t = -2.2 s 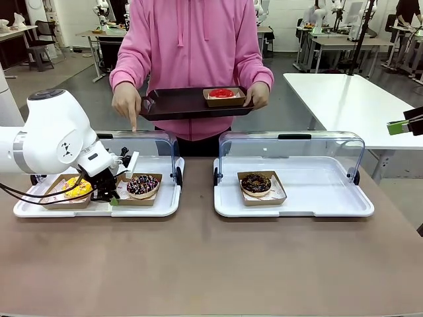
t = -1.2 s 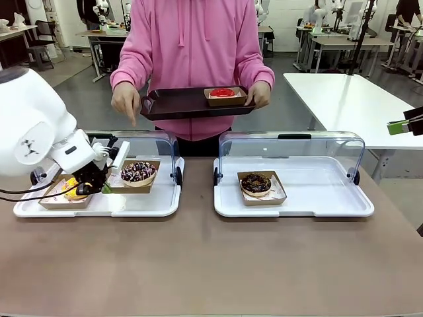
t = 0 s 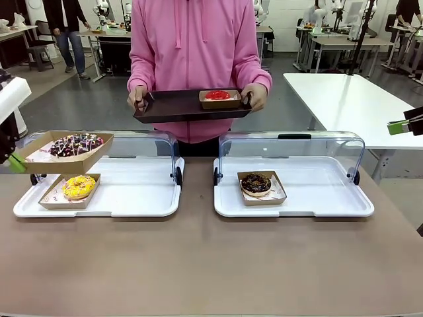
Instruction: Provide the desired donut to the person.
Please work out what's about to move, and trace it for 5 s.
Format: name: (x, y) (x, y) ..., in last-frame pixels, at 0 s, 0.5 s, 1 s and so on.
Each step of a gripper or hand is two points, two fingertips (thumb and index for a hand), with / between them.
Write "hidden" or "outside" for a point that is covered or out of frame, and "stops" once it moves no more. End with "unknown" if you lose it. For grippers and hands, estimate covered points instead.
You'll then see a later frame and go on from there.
chocolate donut with pink and white sprinkles in paper box: (65, 152) (68, 153) (67, 151) (67, 151) (67, 151) (73, 147) (106, 125) (139, 103) (159, 108) (164, 119) (164, 121)
dark serving tray: (192, 106) (191, 106) (191, 110) (193, 118) (194, 126) (193, 126) (193, 125) stops
red glazed donut in paper box: (219, 100) (218, 100) (221, 104) (226, 112) (227, 120) (227, 120) (227, 119) stops
hand on the left: (139, 101)/(137, 110) (139, 101)/(137, 110) (135, 103)/(135, 113) (128, 108)/(131, 118) (127, 116)/(131, 125) (126, 116)/(130, 125) stops
hand on the right: (242, 99)/(249, 110) (240, 97)/(248, 108) (245, 103)/(252, 112) (252, 112)/(257, 120) (254, 120)/(258, 129) (254, 119)/(258, 129) (254, 119)/(258, 128) (254, 118)/(258, 127) stops
robot's left gripper: (21, 171)/(21, 170) (26, 170)/(27, 169) (25, 169)/(26, 168) (25, 169)/(26, 168) (25, 169)/(25, 168) (25, 169)/(25, 168) (32, 163)/(32, 163) (113, 113)/(113, 113) (145, 121)/(145, 121) (144, 135)/(147, 121) (138, 128)/(143, 109)

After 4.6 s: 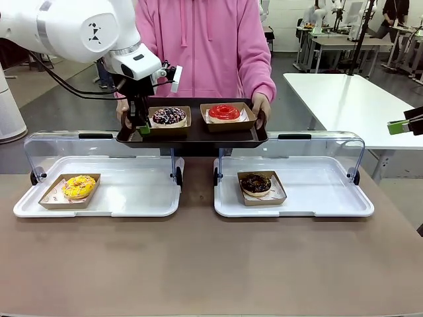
chocolate donut with pink and white sprinkles in paper box: (165, 121) (163, 121) (165, 116) (176, 104) (215, 99) (281, 95) (325, 107) (361, 122) (369, 125) stops
dark serving tray: (192, 123) (192, 122) (192, 118) (200, 106) (232, 99) (282, 93) (320, 104) (353, 118) (360, 121) stops
red glazed donut in paper box: (227, 117) (226, 116) (225, 113) (229, 101) (248, 90) (283, 83) (312, 93) (340, 107) (345, 111) stops
hand on the left: (124, 113)/(129, 124) (124, 112)/(128, 123) (130, 109)/(131, 119) (147, 97)/(145, 107) (182, 97)/(179, 108) (266, 102)/(261, 110) (321, 115)/(315, 123) (365, 128)/(359, 138) (376, 132)/(370, 142) (379, 134)/(373, 143) (297, 141)/(292, 150)
hand on the right: (254, 116)/(258, 126) (253, 115)/(258, 125) (252, 112)/(256, 122) (252, 100)/(256, 108) (263, 85)/(268, 90) (280, 74)/(287, 77) outside outside outside outside outside
robot's left gripper: (144, 137)/(148, 118) (135, 127)/(139, 109) (126, 128)/(133, 109) (127, 130)/(135, 113) (126, 130)/(134, 112) (126, 130)/(134, 112) (92, 137)/(102, 120) (26, 177)/(41, 155) outside/(9, 156) outside/(4, 148) outside/(3, 150)

